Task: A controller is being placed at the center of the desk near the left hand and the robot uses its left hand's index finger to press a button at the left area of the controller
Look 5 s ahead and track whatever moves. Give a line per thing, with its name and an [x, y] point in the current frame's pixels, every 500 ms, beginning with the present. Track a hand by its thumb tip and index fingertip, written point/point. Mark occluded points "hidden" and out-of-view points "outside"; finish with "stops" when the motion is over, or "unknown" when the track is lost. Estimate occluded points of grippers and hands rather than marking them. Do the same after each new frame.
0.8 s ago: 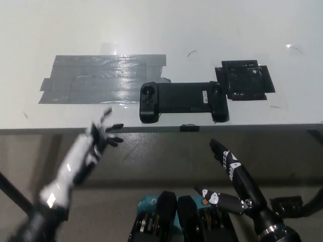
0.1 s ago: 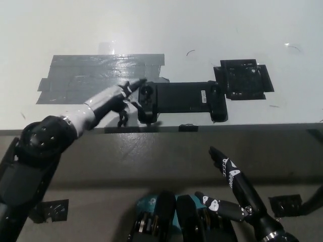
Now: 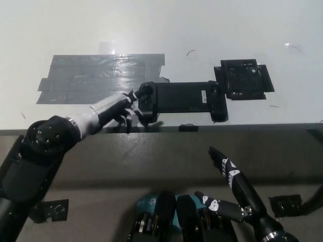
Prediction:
left robot hand: [150, 89]/[147, 99] [149, 94]/[148, 102] [148, 96]/[147, 103] [148, 89]/[146, 99] [146, 89]/[144, 100] [140, 82]/[144, 101] [139, 76]/[146, 99] [143, 70]/[150, 93] [143, 67]/[151, 91] [144, 70]/[151, 94] [145, 78]/[151, 100]
right robot hand: [195, 193]/[210, 147] [196, 192]/[210, 147] [196, 192]/[211, 147] [196, 191]/[211, 146] [195, 190]/[210, 145] [195, 189]/[210, 144] [195, 187]/[209, 142] [194, 187]/[208, 141] [194, 185]/[208, 140] [193, 183]/[208, 137] [193, 182]/[207, 135]

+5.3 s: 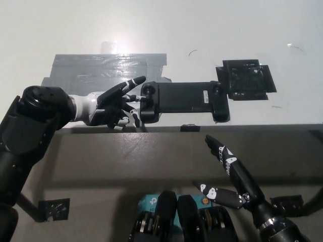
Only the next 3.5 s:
left robot hand: [145, 78]/[151, 100] [139, 79]/[148, 101] [136, 81]/[147, 102] [135, 80]/[151, 98] [134, 78]/[159, 92] [124, 148]/[155, 142] [126, 187]/[143, 179] [128, 185]/[131, 173]
right robot hand: [193, 182]/[206, 135] [193, 182]/[205, 136] [193, 183]/[205, 138] [193, 184]/[205, 139] [193, 184]/[205, 140] [194, 190]/[205, 145] [193, 208]/[207, 157] [191, 207]/[208, 152]

